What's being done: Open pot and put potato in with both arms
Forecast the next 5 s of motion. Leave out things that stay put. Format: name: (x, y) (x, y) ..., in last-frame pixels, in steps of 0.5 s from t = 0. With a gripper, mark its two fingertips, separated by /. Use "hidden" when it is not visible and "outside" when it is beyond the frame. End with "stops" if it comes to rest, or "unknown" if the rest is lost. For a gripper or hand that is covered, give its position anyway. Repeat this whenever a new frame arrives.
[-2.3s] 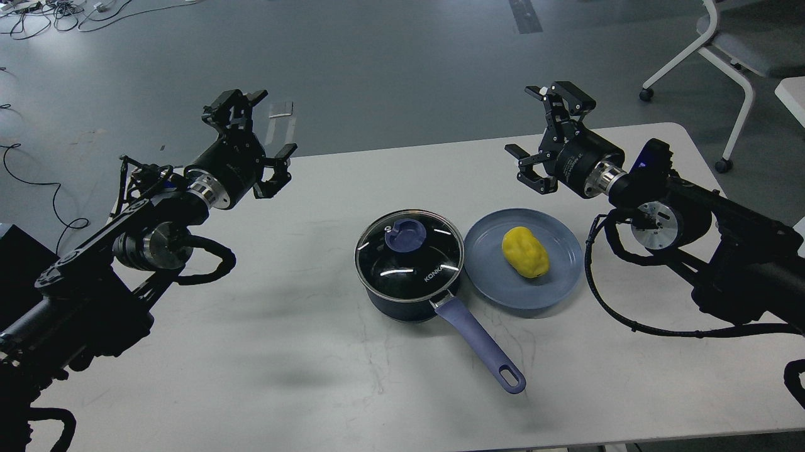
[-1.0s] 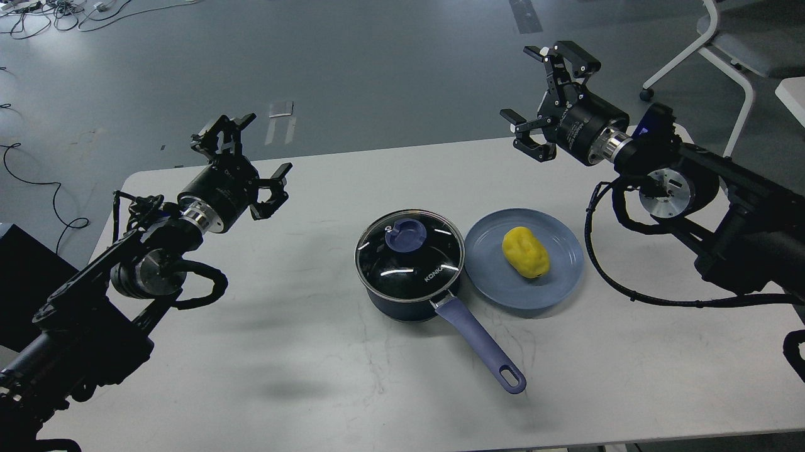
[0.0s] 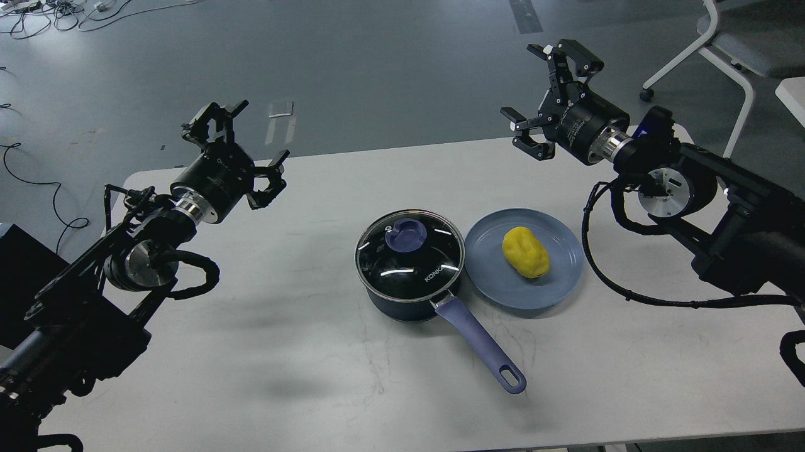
robot's left gripper: (244, 101)/(284, 145) (197, 74)/(233, 124) (252, 56)/(229, 83) (413, 131)/(366, 90) (482, 212)/(441, 169) (465, 214)/(425, 177) (451, 226)/(412, 192) (453, 249)/(416, 212) (443, 247)/(406, 212) (440, 250)/(404, 216) (439, 254)/(408, 224)
robot's right gripper: (527, 46)/(501, 104) (535, 51)/(509, 108) (579, 56)/(547, 110) (593, 66)/(560, 118) (604, 72)/(571, 123) (608, 73)/(576, 125) (608, 74)/(576, 125) (609, 74)/(577, 125) stops

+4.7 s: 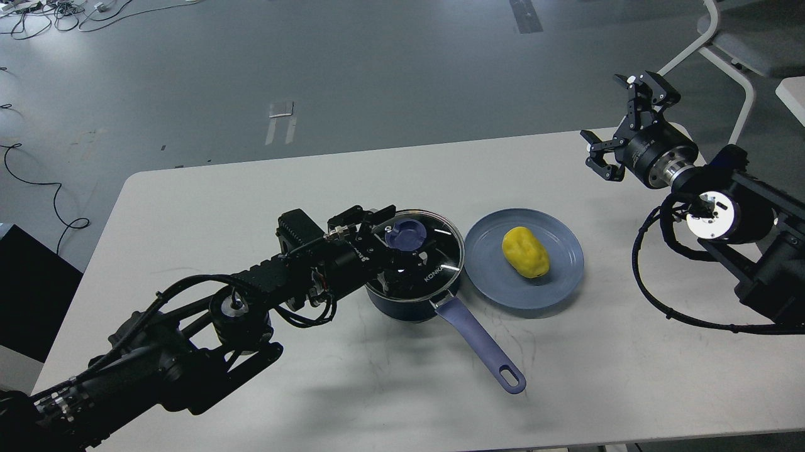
glass pot lid with blue knob: (411, 255) (411, 255) (411, 256) (394, 240) (307, 219) (252, 274) (259, 286) stops
robot's left gripper: (440, 251)/(403, 217) (435, 250)/(411, 228) (432, 250)/(413, 232) (426, 211)/(408, 191) (309, 214)/(291, 198) (266, 262)/(247, 251) (278, 275)/(241, 256) (261, 165)/(226, 166) (220, 44)/(233, 98) (215, 60)/(229, 113) (203, 68)/(218, 120)
robot's right gripper: (613, 77)/(582, 127) (616, 78)/(584, 128) (619, 80)/(588, 130) (614, 86)/(584, 136) (612, 82)/(583, 133) (613, 81)/(583, 132) (613, 83)/(583, 134) (609, 71)/(590, 125) (523, 200)/(556, 200) (518, 247)/(550, 233) (516, 255)/(527, 249)

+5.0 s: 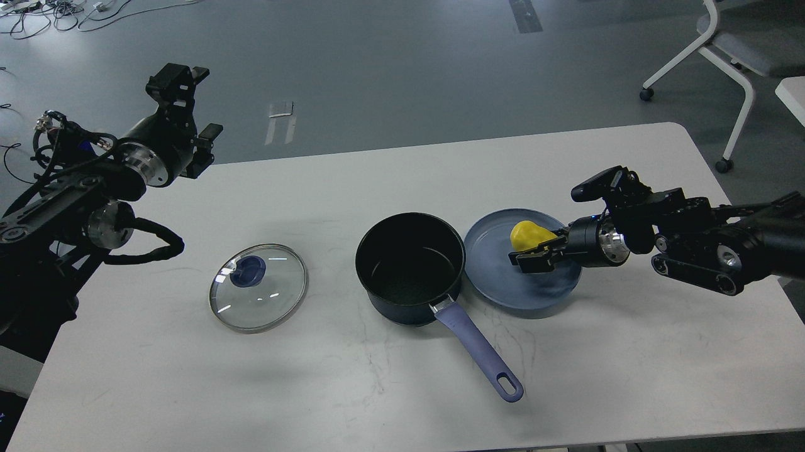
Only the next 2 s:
yellow potato: (535, 245) (508, 221) (392, 215) (425, 288) (409, 291)
robot's left gripper: (204, 68)/(218, 120) (206, 75)/(219, 125) (207, 69)/(222, 120) (213, 66)/(229, 118) (235, 72)/(266, 124)
robot's right gripper: (516, 257)/(529, 249) (488, 229)/(497, 223) (368, 242)/(396, 223) (390, 245)/(424, 225) (440, 34)/(438, 92)

